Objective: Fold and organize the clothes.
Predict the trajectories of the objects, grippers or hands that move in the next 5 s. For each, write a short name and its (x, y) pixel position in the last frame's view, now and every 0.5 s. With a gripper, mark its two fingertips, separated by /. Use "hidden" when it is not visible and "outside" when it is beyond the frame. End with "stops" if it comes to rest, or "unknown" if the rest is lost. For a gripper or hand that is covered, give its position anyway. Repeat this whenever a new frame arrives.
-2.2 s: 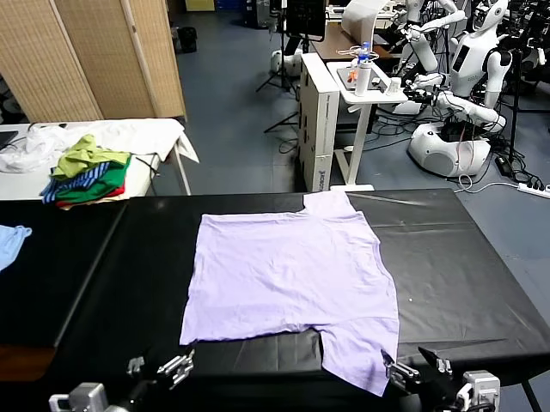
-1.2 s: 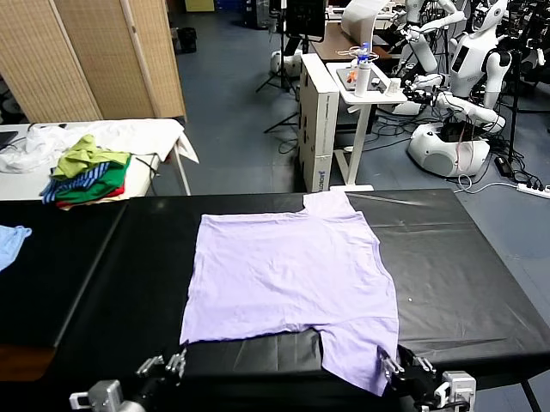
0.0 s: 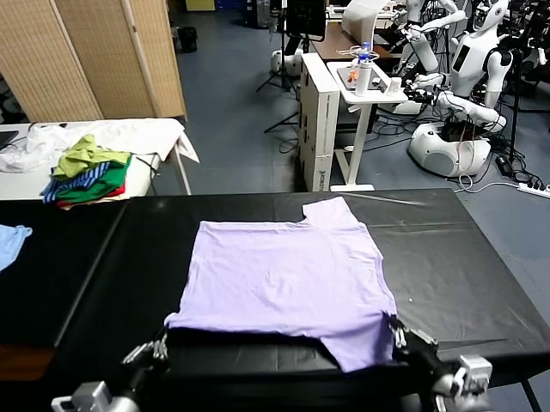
lavender T-shirt: (290, 279) (286, 266) (286, 264) (286, 264) (287, 264) (287, 264) (283, 276) (278, 288) (276, 295) stops
robot's left gripper: (171, 317)/(175, 317) (176, 298)/(179, 297) (180, 291)/(183, 291) (164, 293)/(196, 293) (163, 310)/(198, 309) (174, 309)/(188, 308) (171, 319)/(175, 319) (162, 348)/(166, 348) (134, 358)/(174, 358) (153, 287)/(187, 283) (170, 245)/(199, 241)
robot's right gripper: (378, 290)/(375, 290) (366, 265)/(363, 265) (364, 262)/(361, 263) (386, 279)/(353, 285) (398, 296)/(368, 300) (383, 298)/(379, 298) (387, 315)/(383, 315) (382, 335)/(378, 336) (399, 323)/(362, 331) (388, 247)/(355, 252) (368, 220)/(338, 223)

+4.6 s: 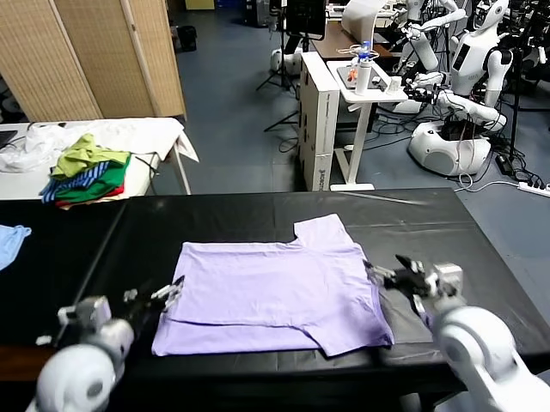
lavender T-shirt: (276, 295) (276, 295) (276, 295) (276, 295) (275, 294) (273, 294) (273, 302) (272, 309) (271, 313) (270, 317) (268, 319)
robot's left gripper: (157, 276)/(189, 271) (171, 243)/(199, 238) (171, 246)/(199, 242) (176, 247)/(200, 243) (187, 243)/(191, 243) (178, 243)/(181, 242) (181, 261)/(184, 261) (168, 281)/(171, 281) (165, 296)/(168, 296) (163, 306)/(166, 306) (157, 318)/(160, 318)
robot's right gripper: (381, 236)/(349, 241) (368, 221)/(339, 223) (365, 227)/(338, 228) (351, 231)/(339, 232) (344, 227)/(342, 228) (353, 224)/(350, 224) (358, 255)/(356, 256) (362, 273)/(359, 273) (362, 282)/(359, 283) (362, 290)/(359, 291) (361, 291)/(359, 292)

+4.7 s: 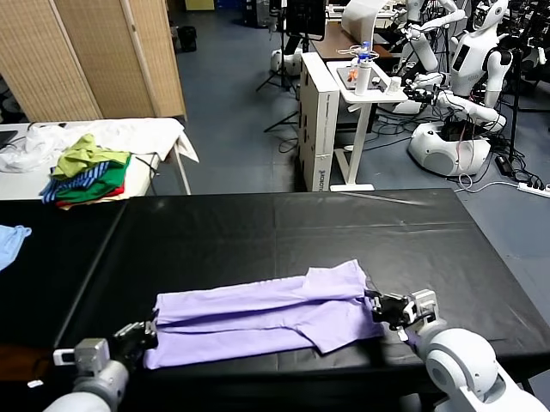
lavender T-shirt: (269, 318) (268, 320) (267, 322) (266, 324) (266, 324) (275, 316) (276, 309) (274, 308) (272, 308) (270, 307) (268, 307)
robot's left gripper: (160, 311)/(164, 311) (152, 322)/(161, 321) (140, 321)/(178, 314) (147, 298)/(180, 291) (152, 303)/(179, 296) (176, 290)/(179, 290) (185, 274)/(188, 273) (151, 281)/(185, 279) (152, 303)/(185, 297) (161, 308)/(189, 301) (172, 301)/(176, 300)
robot's right gripper: (363, 290)/(360, 291) (367, 289)/(353, 294) (374, 271)/(342, 279) (365, 256)/(335, 262) (353, 258)/(338, 260) (360, 261)/(357, 261) (362, 260)/(359, 260) (388, 255)/(355, 259) (395, 257)/(362, 261) stops

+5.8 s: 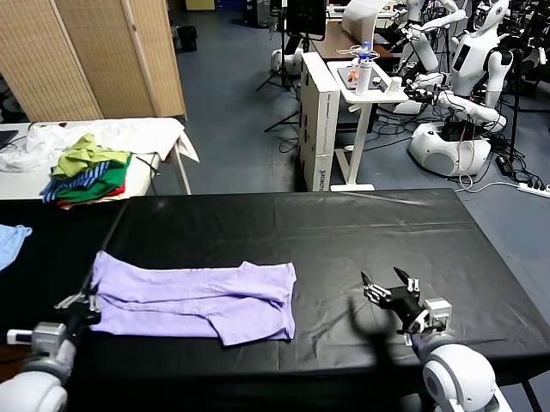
lavender T-shirt: (196, 302) (225, 301) (237, 301) (239, 302) (241, 302) (243, 303) (243, 303) (243, 303) (239, 302) (218, 299) (199, 296)
robot's left gripper: (95, 282)/(100, 282) (171, 283)/(176, 282) (239, 283)/(242, 282) (266, 282)/(270, 281) (271, 284)/(276, 283) (247, 279)/(272, 271) (179, 276)/(210, 275) (181, 290)/(210, 286) (196, 292)/(214, 287) (207, 290)/(210, 289) (161, 276)/(165, 276)
robot's right gripper: (391, 266)/(357, 271) (393, 271)/(359, 275) (395, 276)/(361, 280) (394, 280)/(359, 284) (389, 279)/(354, 284) (361, 273)/(329, 282) (344, 273)/(313, 283) stops

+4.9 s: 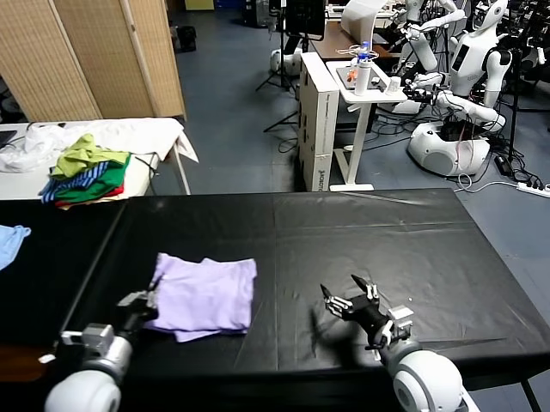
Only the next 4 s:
lavender T-shirt: (201, 297) (190, 294) (179, 291) (177, 290) (208, 296) (216, 299) (218, 298) (244, 297) (259, 296)
robot's left gripper: (176, 279)/(179, 279) (92, 261)/(97, 262) (106, 266)/(111, 266) (204, 269)/(207, 269) (255, 280)/(259, 279) (237, 278)/(266, 276) (194, 273)/(227, 274) (168, 272)/(204, 272) (153, 280)/(191, 279)
robot's right gripper: (347, 275)/(316, 285) (345, 274)/(313, 284) (346, 279)/(314, 288) (349, 284)/(317, 293) (346, 285)/(314, 294) (313, 292)/(284, 298) (280, 299)/(258, 304) (282, 298)/(280, 299) (321, 289)/(307, 293)

